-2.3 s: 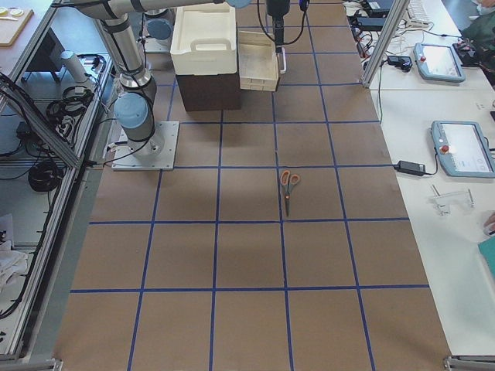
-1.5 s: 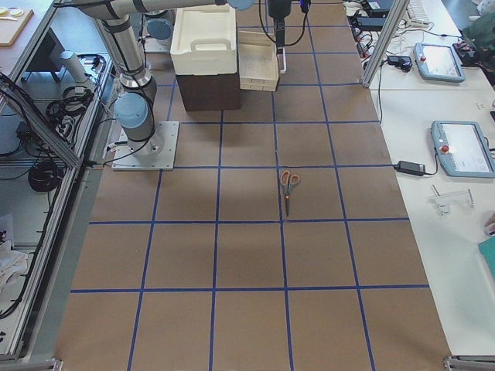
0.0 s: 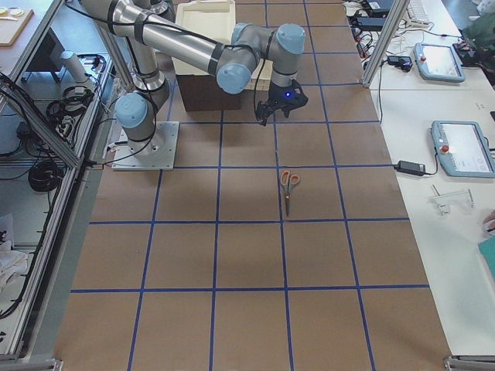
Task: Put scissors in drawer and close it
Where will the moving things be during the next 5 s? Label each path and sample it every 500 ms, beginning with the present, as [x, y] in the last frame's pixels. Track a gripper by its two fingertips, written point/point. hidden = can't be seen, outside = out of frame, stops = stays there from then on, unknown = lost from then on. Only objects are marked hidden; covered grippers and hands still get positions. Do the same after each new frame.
robot's right gripper: [285, 118]/[264, 125] [290, 159]/[267, 160] [299, 175]/[277, 176] [302, 182]/[280, 181] [300, 188]/[278, 188] [298, 191]/[276, 191] [295, 193]/[279, 192] [293, 194]/[279, 193] [292, 194]/[282, 194] stops

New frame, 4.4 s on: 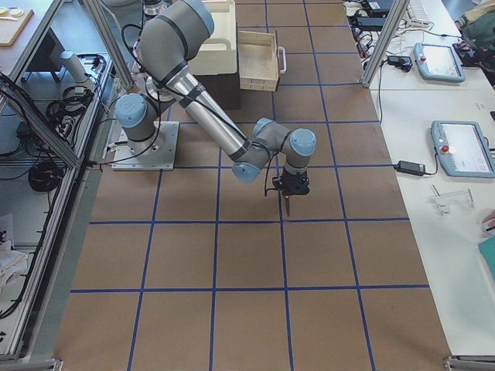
orange-handled scissors: [289, 189] [291, 186] [293, 180] [294, 160] [295, 140] [290, 97] [283, 70] [276, 62] [268, 53] [263, 51] [259, 53]
robot's right gripper: [291, 194]/[283, 194] [291, 193]/[284, 193] [294, 188]/[288, 188] [298, 176]/[292, 176] [297, 148]/[290, 148] [292, 102]/[285, 102] [283, 65]/[276, 65] [272, 52]/[266, 51] [269, 53]/[263, 52] [264, 54]/[259, 53] [259, 58]/[254, 57]

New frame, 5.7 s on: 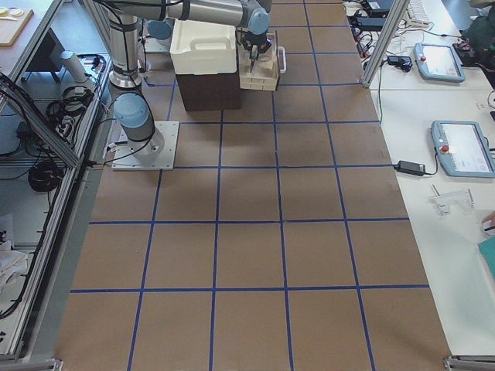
robot's left gripper: outside outside outside outside outside outside outside/[280, 5] [287, 18]/[287, 28] [292, 40]/[293, 51] [291, 51]/[292, 61] [286, 50]/[287, 61]
robot's right gripper: [257, 60]/[251, 59] [256, 60]/[250, 59] [261, 56]/[249, 54] [275, 41]/[263, 40] [283, 47]/[270, 47] [289, 49]/[270, 56] [289, 45]/[273, 57] [284, 48]/[280, 62] [277, 36]/[278, 52] [287, 35]/[288, 51] [289, 38]/[290, 53]

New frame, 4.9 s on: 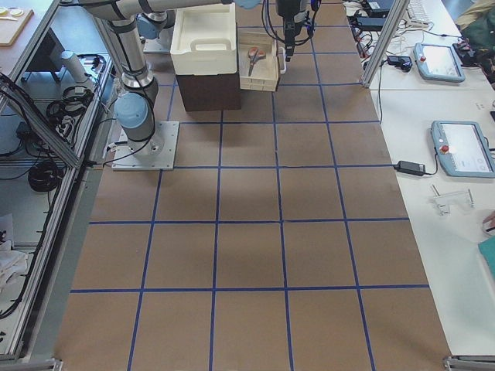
wooden drawer with white handle: [258, 60] [256, 60] [254, 60] [250, 59] [244, 59] [239, 59] [234, 59] [232, 59] [231, 59] [228, 58] [225, 58]
robot's left gripper: [287, 50]/[287, 61] [284, 50]/[285, 61] [281, 48]/[282, 59] [277, 46]/[278, 57] [272, 46]/[273, 58] [264, 47]/[266, 59] [257, 48]/[260, 60] [253, 50]/[256, 62] [251, 49]/[254, 61] [249, 47]/[252, 60] [246, 47]/[249, 61]

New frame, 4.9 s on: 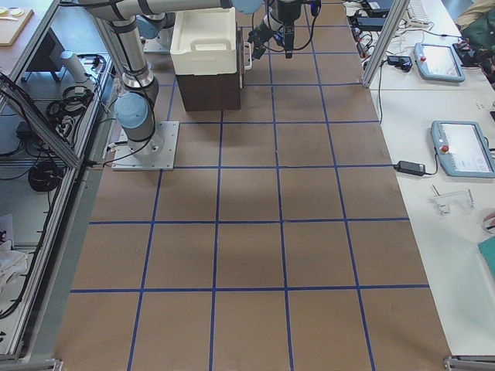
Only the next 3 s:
robot's left gripper: [246, 47]/[249, 61] [243, 46]/[246, 60] [242, 45]/[245, 59] [243, 44]/[246, 58] [261, 37]/[267, 49] [284, 10]/[289, 19] outside

